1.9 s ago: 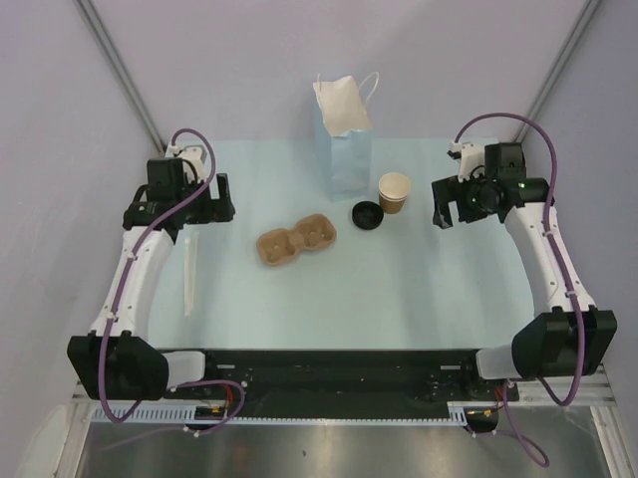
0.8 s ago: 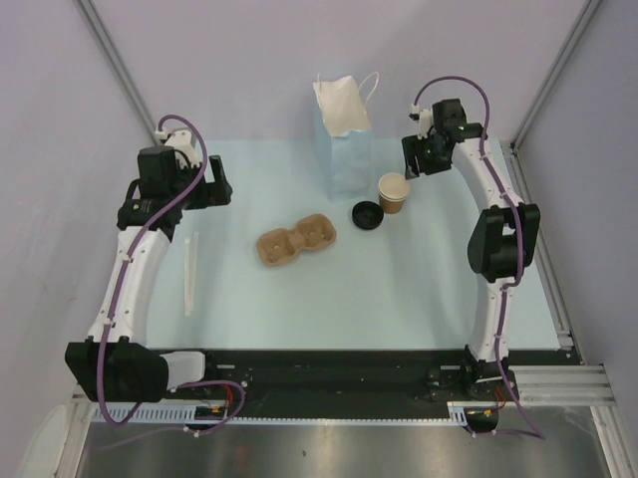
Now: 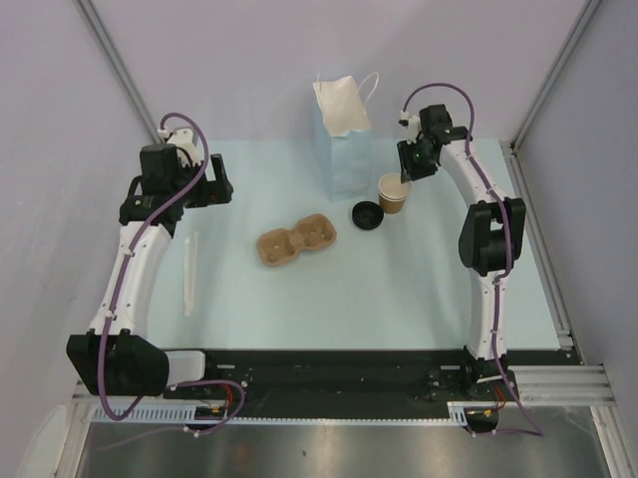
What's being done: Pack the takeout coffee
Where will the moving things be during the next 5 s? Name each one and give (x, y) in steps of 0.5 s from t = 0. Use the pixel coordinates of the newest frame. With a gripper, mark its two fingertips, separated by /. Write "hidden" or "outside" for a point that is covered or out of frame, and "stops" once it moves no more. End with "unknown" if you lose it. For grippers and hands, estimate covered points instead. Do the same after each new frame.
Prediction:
brown paper cup: (394, 191) (393, 190) (410, 186) (400, 220) (390, 248) (390, 247) (392, 248) stops
brown paper cup: (393, 195) (392, 194) (408, 191) (397, 225) (387, 253) (388, 252) (390, 252) stops
robot's left gripper: (196, 192)/(231, 188) (196, 192)/(231, 188) (215, 189)/(247, 193) (319, 223)/(332, 232) (356, 244)/(361, 245) (370, 245)/(374, 246) (372, 249)/(375, 250) (374, 248)/(377, 248) (376, 247)/(379, 247) (379, 249)/(379, 249) (376, 251)/(376, 251)
robot's right gripper: (402, 181)/(411, 179) (407, 182)/(407, 182) (427, 178)/(427, 178) (410, 221)/(410, 221) (405, 236)/(405, 236) (406, 236)/(406, 236) (407, 237)/(407, 237) (410, 238)/(410, 238) stops

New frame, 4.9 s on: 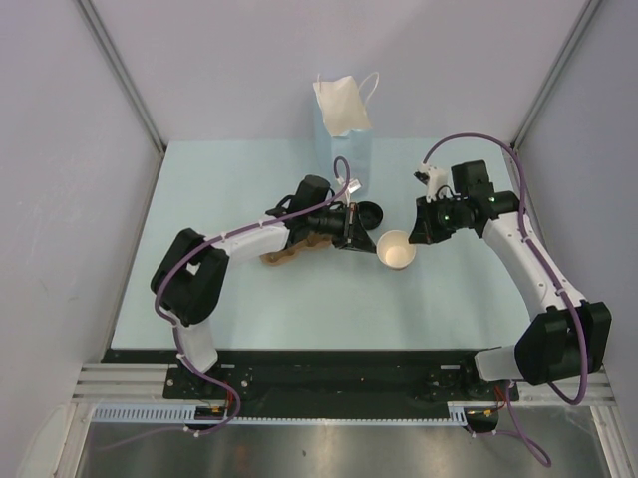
brown paper cup: (396, 249) (393, 256) (387, 258) (385, 258) (385, 259) (386, 251) (389, 256) (393, 262) (393, 265) (390, 266) (391, 271)
brown paper cup: (396, 251) (392, 259) (386, 262) (383, 262) (385, 261) (387, 254) (392, 259) (396, 265) (397, 269) (394, 270) (395, 274)
robot's left gripper: (377, 250)/(377, 250) (370, 253)/(370, 253) (361, 240)/(368, 241) (364, 249)/(371, 250) (370, 251)/(371, 251) (369, 240)/(369, 240) (372, 249)/(372, 249) (377, 253)/(377, 253) (376, 254)/(376, 254) (372, 256)/(372, 256) (363, 249)/(363, 249)
robot's right gripper: (410, 240)/(410, 240) (405, 248)/(405, 248) (401, 247)/(401, 247) (399, 247)/(399, 247) (399, 247)/(399, 247) (396, 252)/(417, 237) (403, 292)/(414, 261) (400, 293)/(409, 259) (399, 292)/(406, 265) (399, 292)/(404, 266) (402, 298)/(406, 273)

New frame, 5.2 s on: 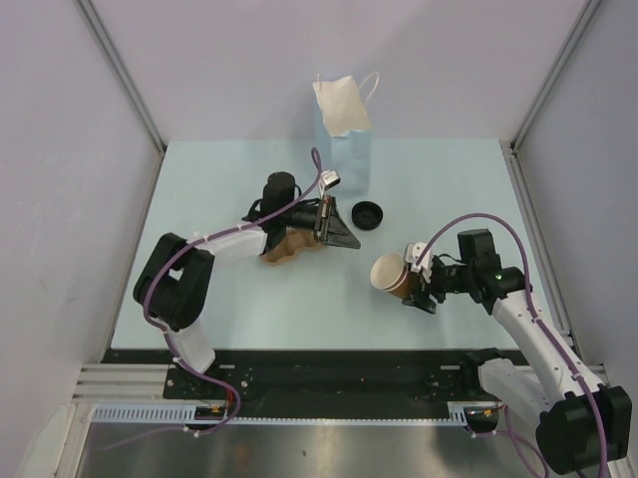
brown paper cup: (393, 275) (389, 276) (388, 275) (387, 275) (386, 275) (385, 277) (377, 265) (364, 257) (344, 261) (336, 272) (334, 280)
robot's left gripper: (360, 245)/(360, 245) (364, 253)/(368, 252) (365, 258)/(369, 257) (370, 260)/(372, 260) (372, 262)/(372, 262) (369, 262)/(369, 262) (360, 249)/(360, 249) (344, 233)/(344, 233) (326, 245)/(326, 245) (322, 261)/(322, 261) (319, 267)/(320, 267)

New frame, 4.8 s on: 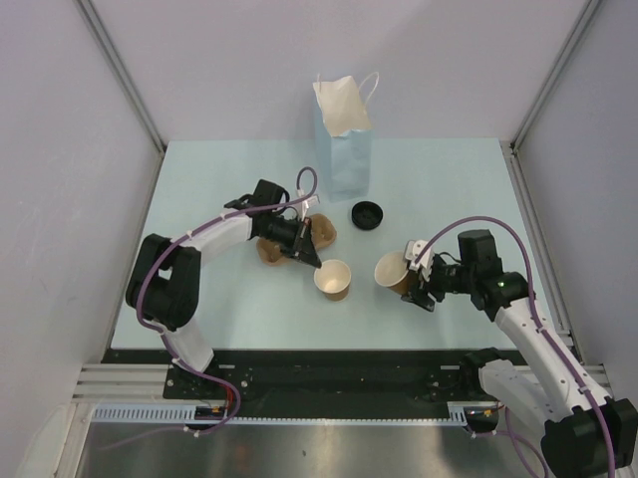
brown paper cup: (396, 275) (394, 271) (387, 264) (380, 258) (376, 256) (376, 246) (377, 233) (377, 229) (387, 225) (435, 198) (459, 188)
robot's left gripper: (321, 265)/(321, 265) (312, 265)/(322, 267) (333, 239)/(342, 243) (355, 248)/(361, 251) (360, 250)/(360, 250) (351, 231)/(351, 231) (362, 225)/(362, 225) (362, 223)/(362, 223) (363, 222)/(367, 223) (325, 194)/(351, 208) (316, 194)/(341, 211)
robot's right gripper: (402, 296)/(408, 272) (399, 294)/(405, 269) (391, 286)/(397, 261) (384, 280)/(390, 254) (380, 282)/(389, 248) (398, 259)/(414, 228) (389, 222)/(404, 215) (388, 221)/(400, 215) (398, 218)/(398, 218) (461, 195)/(461, 195) (477, 184)/(477, 184)

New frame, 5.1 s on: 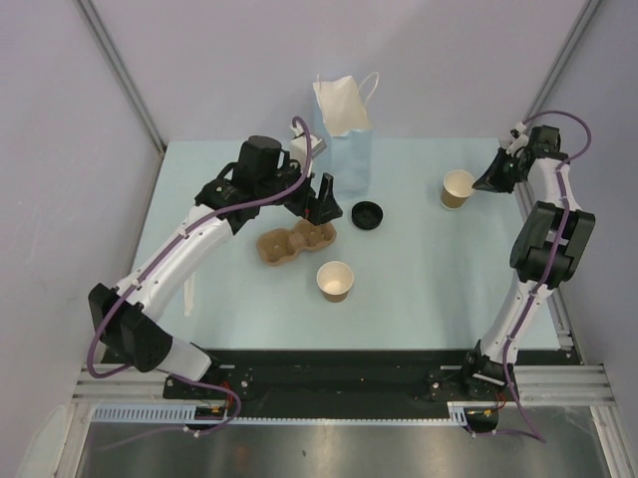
robot's left gripper: (316, 195)/(341, 212) (316, 199)/(341, 214) (308, 196)/(333, 209) (281, 187)/(307, 195) (282, 194)/(305, 203) (282, 195)/(305, 203) (280, 195)/(303, 202) (280, 201)/(303, 206) (310, 220)/(329, 216) (346, 216)/(352, 213) (358, 219)/(365, 216)
robot's right gripper: (475, 187)/(475, 187) (474, 188)/(479, 192) (477, 159)/(493, 168) (369, 204)/(382, 194) (363, 232)/(369, 219) (364, 229)/(367, 222) (365, 226)/(366, 223) (365, 223)/(365, 223) (364, 218)/(364, 218) stops

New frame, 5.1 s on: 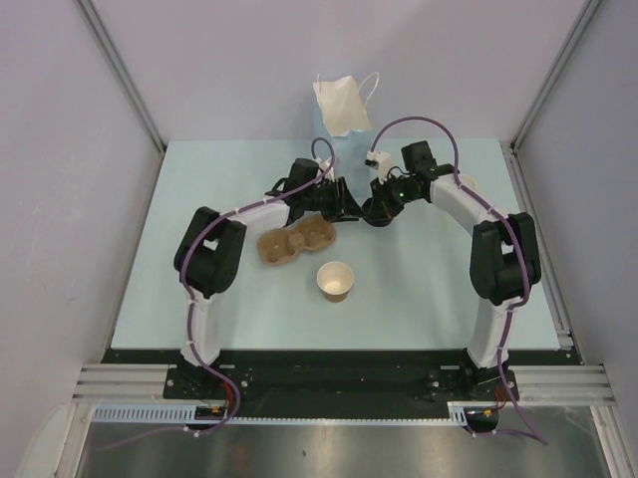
black cup lid: (377, 211) (386, 205) (394, 199) (367, 207) (352, 219) (357, 167) (354, 157) (348, 157) (344, 157) (343, 158) (341, 164)
black cup lid: (377, 213) (372, 231) (374, 236) stops
robot's left gripper: (359, 218)/(366, 216) (359, 224)/(366, 221) (347, 210)/(362, 207) (302, 201)/(320, 228) (301, 216)/(317, 241) (334, 195)/(339, 194) (337, 164)/(338, 162) stops
robot's right gripper: (369, 217)/(369, 217) (375, 214)/(375, 214) (383, 207)/(383, 207) (366, 207)/(366, 207) (354, 216)/(354, 216) (361, 154)/(361, 154) (352, 152)/(352, 152) (345, 155)/(345, 155) (343, 155)/(343, 155) (341, 156)/(341, 156) (342, 157)/(339, 159)

